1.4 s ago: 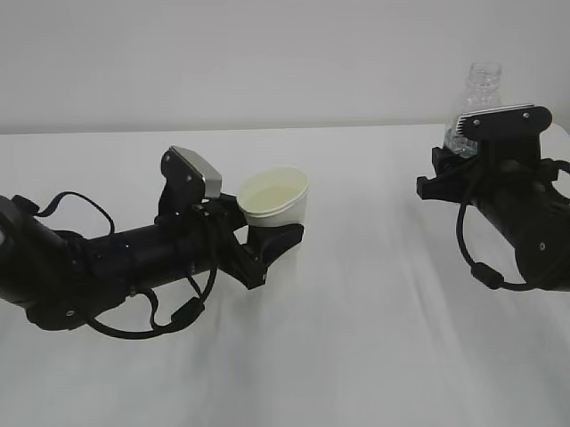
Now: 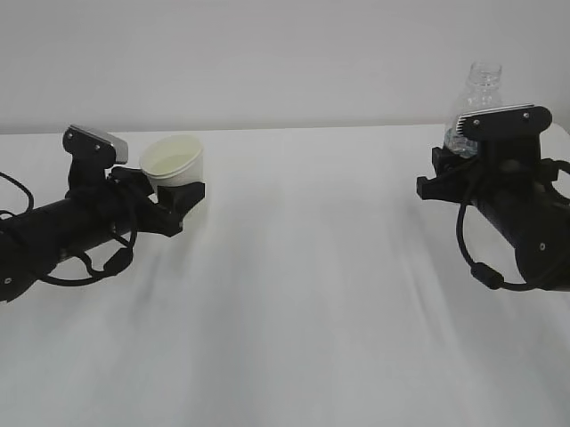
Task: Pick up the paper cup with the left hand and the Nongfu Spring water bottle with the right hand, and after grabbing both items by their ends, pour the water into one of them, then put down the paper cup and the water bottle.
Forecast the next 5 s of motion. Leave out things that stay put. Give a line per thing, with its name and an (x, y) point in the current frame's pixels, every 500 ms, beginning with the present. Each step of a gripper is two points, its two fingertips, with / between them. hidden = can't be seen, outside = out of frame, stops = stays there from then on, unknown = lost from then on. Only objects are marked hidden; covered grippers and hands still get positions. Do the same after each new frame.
white paper cup: (175, 174) (151, 165) (126, 157) (105, 153) (86, 152) (73, 156) (79, 171) (84, 179) (88, 186) (89, 190) (89, 190)
robot's left gripper: (177, 179)/(203, 190) (144, 168)/(173, 175) (116, 161)/(148, 166) (101, 159)/(132, 164) (78, 157)/(110, 161) (66, 162)/(98, 165) (72, 174)/(103, 177) (77, 187)/(108, 190) (78, 187)/(114, 192) (77, 185)/(116, 190) (73, 193)/(113, 198)

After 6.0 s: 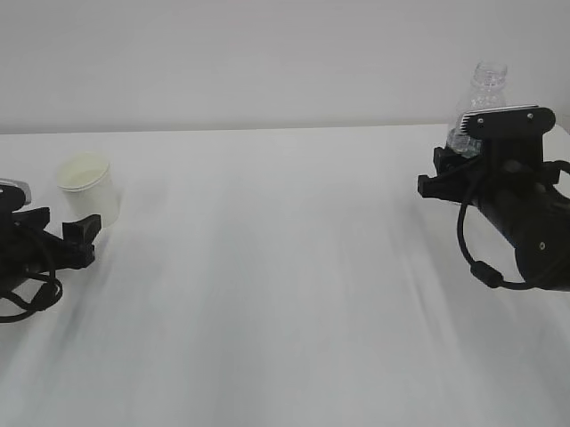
clear water bottle with green label: (472, 136) (467, 145) (462, 153) (452, 166) (444, 177) (443, 176) (445, 177) stops
robot's left gripper: (54, 215)/(96, 220) (58, 216)/(100, 222) (59, 216)/(101, 222) (59, 216)/(101, 222) (60, 216)/(101, 223) (60, 216)/(101, 223) (60, 216)/(102, 223) (60, 215)/(101, 222) (60, 215)/(101, 222) (50, 218)/(93, 225) (37, 204)/(81, 211)
robot's right gripper: (439, 158)/(476, 152) (438, 164)/(475, 159) (434, 171)/(469, 166) (424, 177)/(458, 172) (421, 192)/(454, 187) (412, 192)/(450, 184) (411, 189)/(455, 181) (417, 196)/(461, 189) (423, 204)/(468, 199) (430, 204)/(476, 199) (431, 196)/(479, 189)

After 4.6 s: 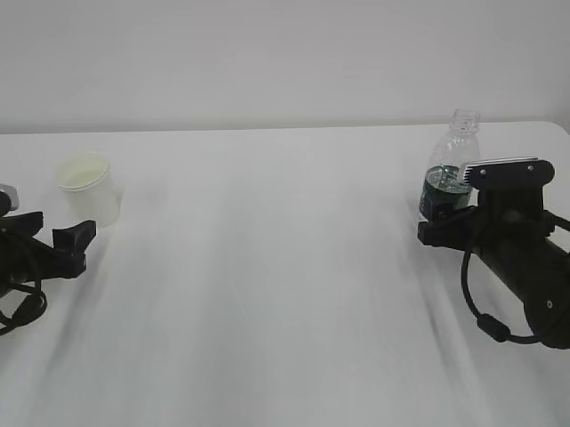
robot's left gripper: (48, 220)/(91, 227) (30, 192)/(76, 199) outside/(35, 133) outside outside outside outside outside stops
robot's right gripper: (429, 204)/(475, 199) (433, 190)/(481, 183) (442, 156)/(493, 149) (469, 98)/(526, 90) (493, 93)/(555, 83) (506, 128)/(568, 117) (540, 168)/outside outside outside outside outside

